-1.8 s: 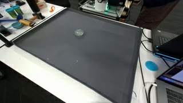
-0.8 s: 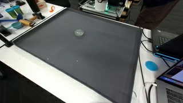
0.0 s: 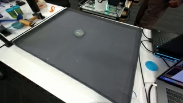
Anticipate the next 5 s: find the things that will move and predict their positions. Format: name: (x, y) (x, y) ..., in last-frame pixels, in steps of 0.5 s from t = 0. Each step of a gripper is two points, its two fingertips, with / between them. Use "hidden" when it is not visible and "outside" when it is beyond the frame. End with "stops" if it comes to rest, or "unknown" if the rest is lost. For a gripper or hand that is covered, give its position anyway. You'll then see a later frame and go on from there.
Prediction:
thin wooden stick: hidden hidden hidden hidden hidden hidden hidden (86, 16) (82, 20) (78, 21) (75, 21)
gripper: outside outside outside outside outside outside/(90, 0) (88, 2)/(90, 2) (85, 13)/(87, 14) (81, 17)/(83, 18) (76, 15)/(78, 16) (73, 17)/(75, 17)

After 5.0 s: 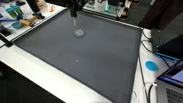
thin wooden stick: (75, 21) (72, 22) (72, 21) (71, 20) (70, 18) (70, 16) (72, 13) (75, 11) (78, 10) (80, 12) (80, 15)
gripper: (73, 17)/(75, 17) (70, 18)/(72, 19) (69, 17)/(71, 17) (68, 16)/(70, 16) (67, 14)/(68, 14) (67, 11)/(68, 11) (70, 8)/(72, 8) (73, 7)/(75, 6) (76, 6)/(78, 6) (78, 7)/(79, 7) (78, 7)/(79, 7)

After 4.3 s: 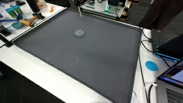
thin wooden stick: (79, 11) (80, 14) (81, 17) (81, 20) (79, 25) (78, 28) (78, 29) (78, 29) (78, 29) (78, 29) (77, 27)
gripper: (77, 7)/(79, 6) (78, 7)/(79, 7) (78, 8)/(80, 8) (79, 17)/(81, 17) (78, 23)/(79, 23) (76, 25)/(78, 25) (77, 27)/(78, 27) (77, 27)/(78, 28) (76, 27)/(78, 27) (76, 26)/(78, 27) (76, 25)/(77, 25)

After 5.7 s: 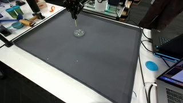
thin wooden stick: (75, 22) (75, 22) (77, 21) (79, 20) (80, 21) (82, 23) (83, 25) (84, 26) (84, 27) (82, 26) (79, 25)
gripper: (74, 19)/(76, 19) (74, 18)/(75, 18) (74, 17)/(76, 18) (79, 16)/(81, 16) (79, 17)/(81, 18) (81, 20)/(83, 20) (83, 22)/(85, 23) (84, 24)/(86, 25) (85, 25)/(86, 26) (84, 25)/(86, 26) (79, 22)/(80, 23)

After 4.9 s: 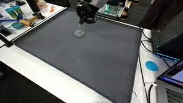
thin wooden stick: (79, 25) (77, 24) (78, 24) (78, 25) (76, 24) (76, 24) (75, 24) (76, 22) (75, 24) (74, 25) (74, 25)
gripper: (80, 22)/(81, 24) (76, 21)/(78, 22) (76, 21)/(77, 21) (76, 22)/(78, 22) (74, 21)/(76, 21) (73, 21)/(74, 20) (73, 20)/(75, 20) (73, 19)/(74, 18) (72, 21)/(73, 21) (71, 23)/(72, 22) (71, 23)/(72, 22)

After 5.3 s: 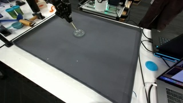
thin wooden stick: (73, 25) (74, 24) (74, 22) (74, 22) (74, 22) (73, 22) (76, 26) (78, 28) (78, 29) stops
gripper: (70, 23)/(72, 22) (71, 21)/(72, 20) (71, 19)/(73, 19) (70, 18)/(72, 18) (70, 18)/(72, 17) (70, 18)/(72, 18) (74, 23)/(75, 23) (76, 26)/(78, 26) (77, 28)/(79, 28) stops

